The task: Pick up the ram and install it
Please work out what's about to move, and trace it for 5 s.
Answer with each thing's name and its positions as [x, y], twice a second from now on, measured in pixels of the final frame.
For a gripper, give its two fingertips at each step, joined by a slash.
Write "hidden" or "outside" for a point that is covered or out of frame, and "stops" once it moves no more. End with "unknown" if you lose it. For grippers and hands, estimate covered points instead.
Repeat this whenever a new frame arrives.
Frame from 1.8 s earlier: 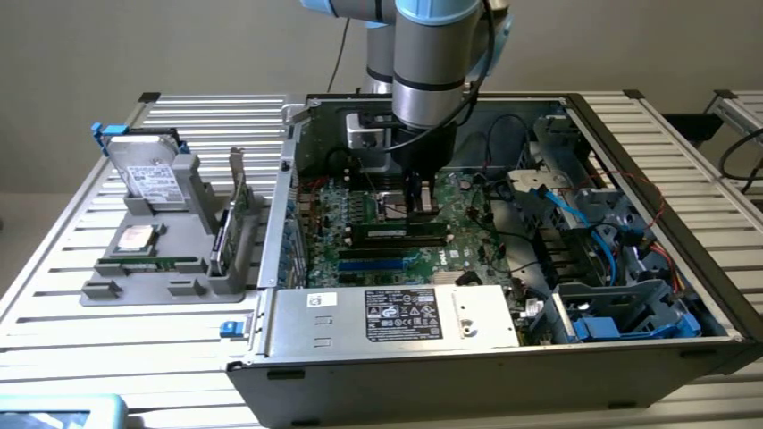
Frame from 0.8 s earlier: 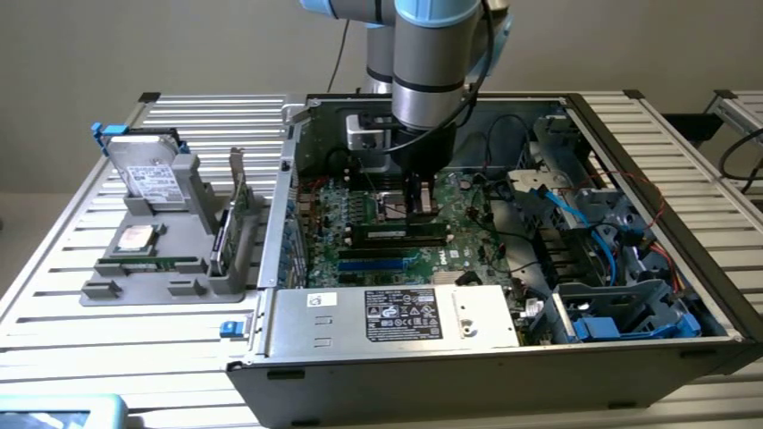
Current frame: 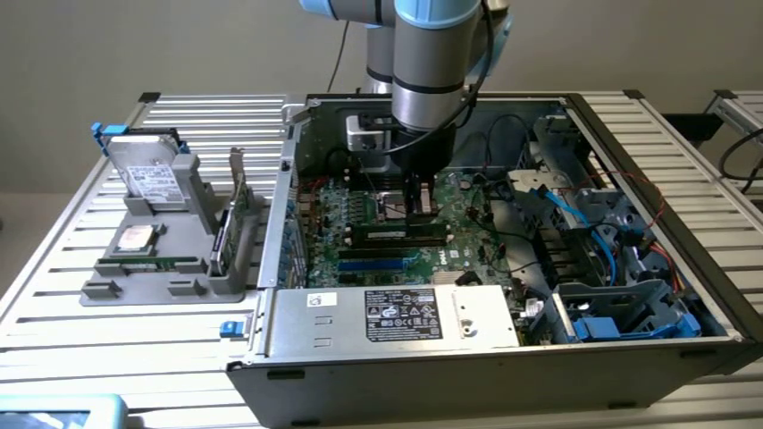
gripper: [412, 232]/[412, 234] [412, 232]/[412, 234] [412, 232]/[412, 234] [411, 230]/[413, 236] [412, 225]/[413, 231] [415, 218]/[417, 224] [421, 217]/[423, 223] stops

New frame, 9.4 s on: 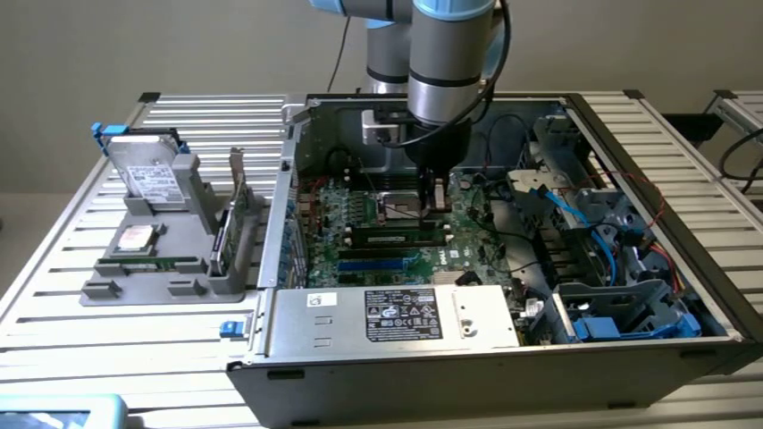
gripper: [426, 230]/[426, 230] [426, 231]/[426, 231] [426, 231]/[426, 232] [426, 232]/[426, 232] [423, 227]/[423, 227] [411, 227]/[411, 227] [398, 227]/[398, 227] [389, 227]/[389, 227] stops

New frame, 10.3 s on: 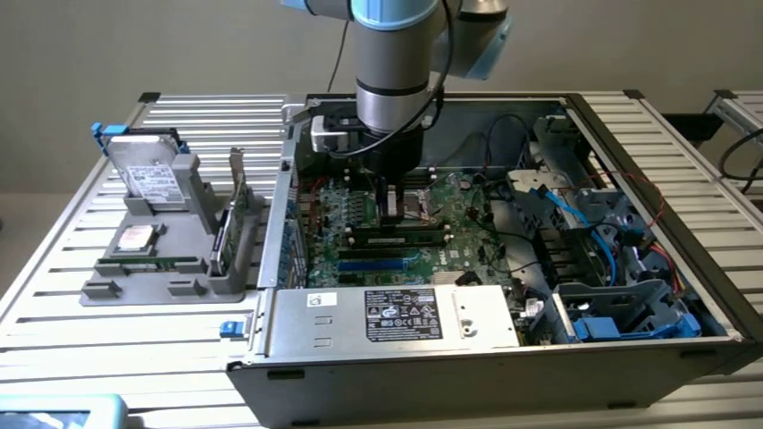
gripper: [386, 234]/[386, 234] [388, 227]/[388, 227] [398, 222]/[398, 222] stops

